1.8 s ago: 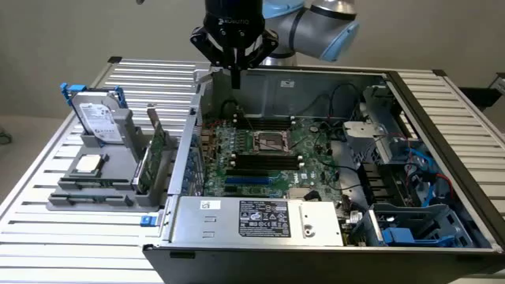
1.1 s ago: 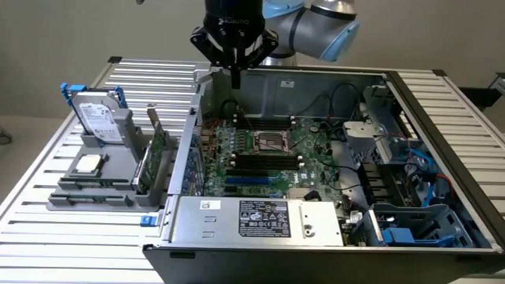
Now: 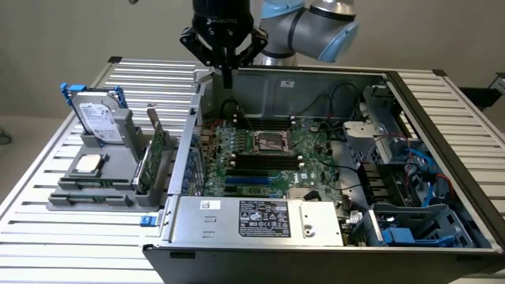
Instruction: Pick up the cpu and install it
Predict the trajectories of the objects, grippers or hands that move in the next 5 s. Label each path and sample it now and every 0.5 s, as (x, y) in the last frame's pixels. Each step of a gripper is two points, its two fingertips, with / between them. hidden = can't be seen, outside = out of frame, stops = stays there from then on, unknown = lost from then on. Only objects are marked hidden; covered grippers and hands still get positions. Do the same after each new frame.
gripper: (228, 86)/(228, 86) (215, 85)/(214, 85) (202, 85)/(202, 85) (189, 85)/(189, 85) (177, 85)/(177, 85) (164, 84)/(164, 84) (152, 83)/(151, 83) (138, 83)/(138, 83) (125, 82)/(125, 82) (112, 82)/(111, 82) (97, 82)/(97, 82)

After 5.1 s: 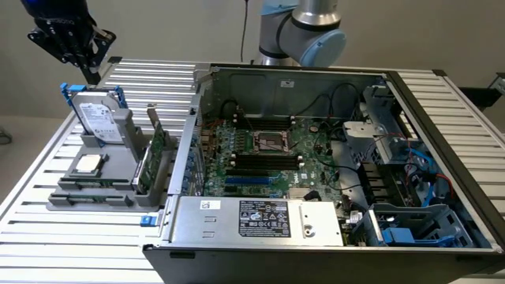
gripper: (95, 82)/(94, 82) (82, 84)/(81, 84) (72, 86)/(72, 86) (70, 89)/(70, 89) (67, 93)/(67, 93) (63, 95)/(63, 95) (63, 95)/(63, 95) (63, 95)/(63, 95) (65, 95)/(60, 95) (71, 95)/(54, 94) (75, 97)/(48, 95)

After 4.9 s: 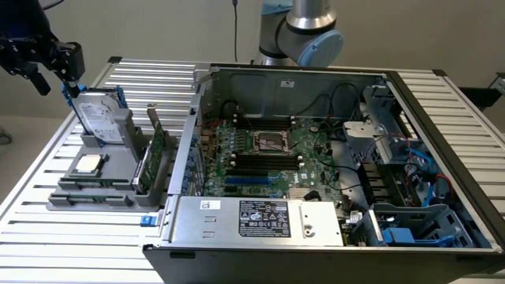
gripper: (75, 96)/(49, 94) (75, 102)/(47, 99) (74, 109)/(47, 107) (74, 116)/(47, 114) (75, 122)/(48, 120) (80, 127)/(53, 125) (84, 131)/(57, 129) (86, 135)/(59, 133) (89, 138)/(61, 136) (91, 141)/(62, 139) (93, 144)/(64, 142)

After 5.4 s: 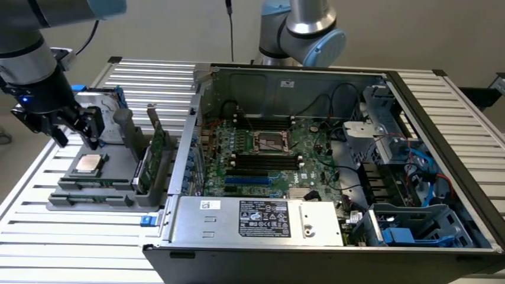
gripper: (94, 147)/(66, 145) (96, 150)/(67, 148) (96, 152)/(68, 150) (97, 155)/(69, 153) (99, 158)/(68, 155) (101, 160)/(70, 158) (102, 162)/(71, 160) (103, 163)/(72, 161) stops

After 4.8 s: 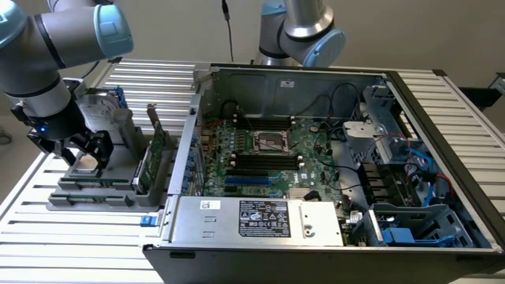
square silver CPU: (88, 163) (88, 163) (88, 163) (88, 163) (88, 163) (86, 161) (83, 157) (79, 150) (78, 143) (79, 135) (82, 127)
gripper: (104, 165)/(74, 163) (104, 165)/(74, 163) (104, 165)/(74, 163) (101, 166)/(78, 164) (100, 166)/(79, 164) (99, 164)/(78, 163) (97, 160)/(76, 159) (94, 154)/(72, 153) (92, 147)/(70, 146) (96, 140)/(73, 138) (97, 132)/(73, 130)

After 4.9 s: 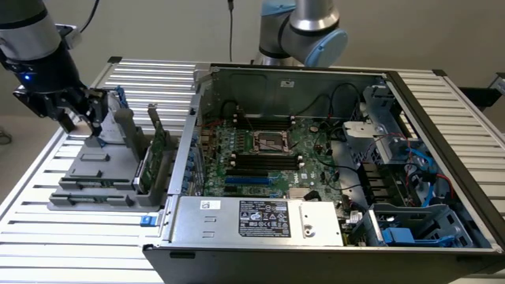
square silver CPU: (81, 129) (85, 120) (89, 112) (92, 104) (102, 98) (112, 94) (122, 96) (132, 97) (144, 97) (156, 96) (168, 93)
gripper: (97, 134)/(73, 132) (97, 125)/(72, 123) (101, 116)/(75, 114) (109, 108)/(83, 106) (119, 102)/(92, 99) (131, 97)/(103, 94) (142, 97)/(114, 94) (147, 104)/(118, 102) (160, 102)/(132, 100) (173, 100)/(145, 97) (184, 97)/(156, 94)

